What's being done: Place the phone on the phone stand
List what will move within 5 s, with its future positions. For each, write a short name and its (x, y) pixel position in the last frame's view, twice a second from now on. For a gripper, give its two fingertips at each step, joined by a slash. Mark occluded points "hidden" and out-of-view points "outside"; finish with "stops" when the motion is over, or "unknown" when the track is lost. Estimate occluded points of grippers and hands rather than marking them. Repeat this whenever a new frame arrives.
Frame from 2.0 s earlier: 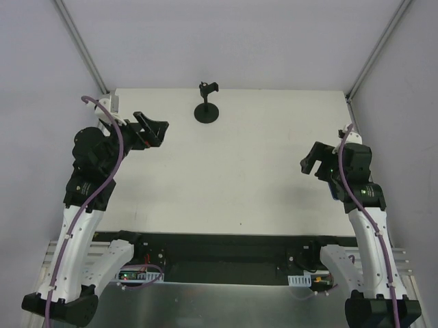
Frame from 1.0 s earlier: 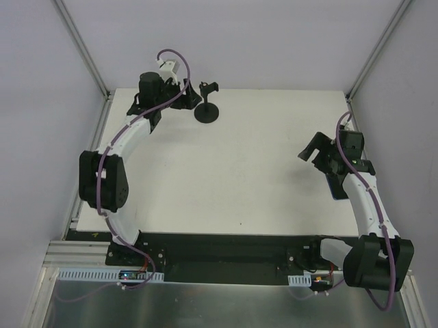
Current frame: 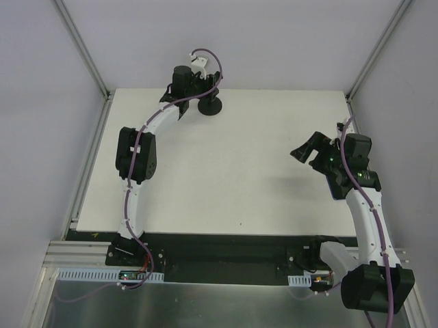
black phone stand: (210, 96) (210, 96) (205, 105) (201, 122) (203, 130) stops
black phone with blue edge: (337, 182) (337, 182) (337, 182) (337, 182) (337, 182) (337, 182) (334, 180) (327, 174) stops
robot's left gripper: (207, 85)/(218, 89) (212, 86)/(216, 88) (203, 99)/(208, 101) (200, 113)/(204, 114) (199, 117)/(210, 120) (196, 111)/(214, 118) (185, 113)/(203, 119) (185, 111)/(203, 118) (184, 111)/(201, 117) (187, 113)/(203, 119) (187, 113)/(203, 119)
robot's right gripper: (292, 153)/(309, 162) (289, 154)/(306, 163) (290, 158)/(309, 167) (294, 160)/(314, 169) (340, 177)/(356, 197) (355, 182)/(364, 204) (339, 172)/(349, 192) (312, 165)/(328, 182) (324, 154)/(340, 170) (324, 164)/(338, 181) (321, 164)/(335, 181)

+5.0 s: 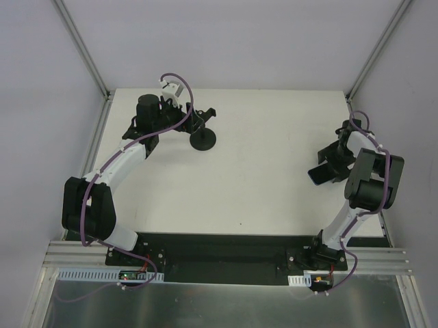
black phone with blue edge: (325, 172) (327, 174) (327, 176) (314, 166) (281, 146) (247, 129) (238, 125) (235, 125) (227, 123) (201, 107) (195, 100)
robot's left gripper: (187, 113)/(203, 119) (187, 114)/(203, 119) (187, 113)/(202, 118) (193, 107)/(205, 111) (218, 116)/(225, 119) (229, 116)/(233, 120) (237, 121)/(239, 123) (238, 121)/(239, 122) (227, 119)/(228, 119) (197, 96)/(198, 96) (192, 90)/(193, 91)
robot's right gripper: (321, 164)/(335, 181) (322, 169)/(332, 183) (322, 169)/(332, 183) (305, 161)/(319, 170) (251, 149)/(268, 145) (235, 137)/(252, 130) (232, 138)/(249, 131) (230, 138)/(247, 131) (228, 137)/(251, 129) (252, 83)/(273, 79) (228, 109)/(236, 104)

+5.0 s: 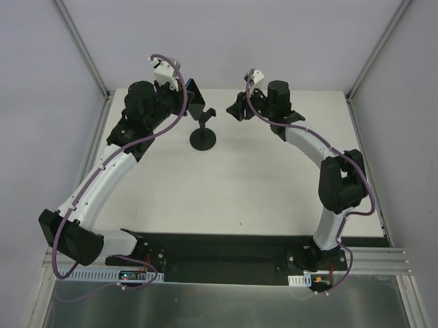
black phone with blue edge: (195, 100) (197, 101) (198, 102) (198, 102) (198, 103) (197, 107) (193, 110) (189, 107) (188, 109) (195, 112) (211, 117)
robot's left gripper: (192, 91)/(193, 92) (195, 93)/(197, 94) (196, 94)/(197, 94) (196, 94)/(197, 94) (196, 95)/(197, 96) (199, 99)/(200, 100) (189, 103)/(190, 104) (186, 99)/(187, 99) (184, 101)/(185, 101) (189, 103)/(190, 103) (214, 114)/(214, 114)
robot's right gripper: (227, 110)/(234, 104) (213, 119)/(219, 114) (214, 114)/(219, 110) (213, 114)/(216, 110) (213, 112)/(214, 111) (214, 111)/(214, 111) (213, 113)/(216, 110) (212, 112)/(216, 109) (211, 113)/(214, 110) (212, 112)/(212, 112) (212, 114)/(212, 114)

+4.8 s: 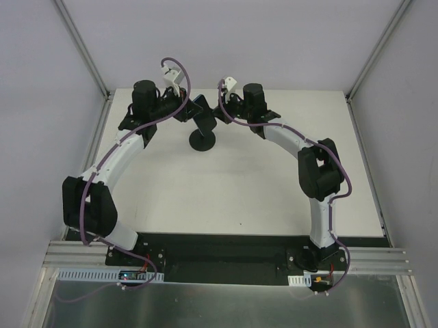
black phone stand: (203, 132) (205, 139) (203, 148) (202, 147) (203, 143) (203, 137) (193, 134) (169, 136) (146, 140) (129, 148) (124, 153)
black phone with blue edge: (204, 115) (221, 121) (222, 128) (219, 129) (212, 130) (207, 123) (202, 119) hidden hidden hidden hidden
robot's left gripper: (202, 107)/(203, 107) (221, 112)/(221, 113) (223, 119)/(223, 120) (220, 120)/(220, 121) (214, 122)/(215, 123) (206, 119)/(207, 119) (191, 111)/(192, 111) (173, 109)/(174, 109) (143, 115)/(145, 115) (109, 135)/(110, 135) (101, 142)/(102, 141)
robot's right gripper: (212, 113)/(212, 112) (213, 116)/(214, 116) (212, 122)/(212, 121) (213, 124)/(213, 124) (214, 121)/(214, 121) (218, 121)/(218, 121) (208, 126)/(226, 120) (239, 110)/(257, 108) (219, 117)/(234, 111) (215, 119)/(230, 112) (215, 119)/(229, 113)

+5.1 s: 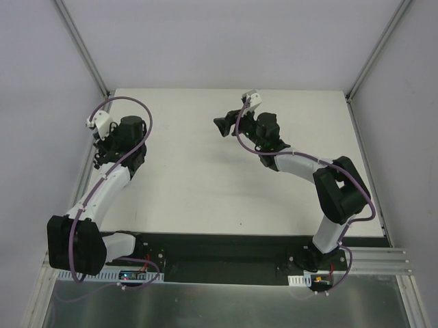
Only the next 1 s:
black phone stand: (123, 153) (112, 166) (111, 170)
robot's left gripper: (100, 142)/(101, 141) (95, 144)/(101, 135) (96, 130)/(116, 111)
robot's right gripper: (215, 119)/(229, 113) (214, 120)/(229, 113) (246, 116)/(268, 116)

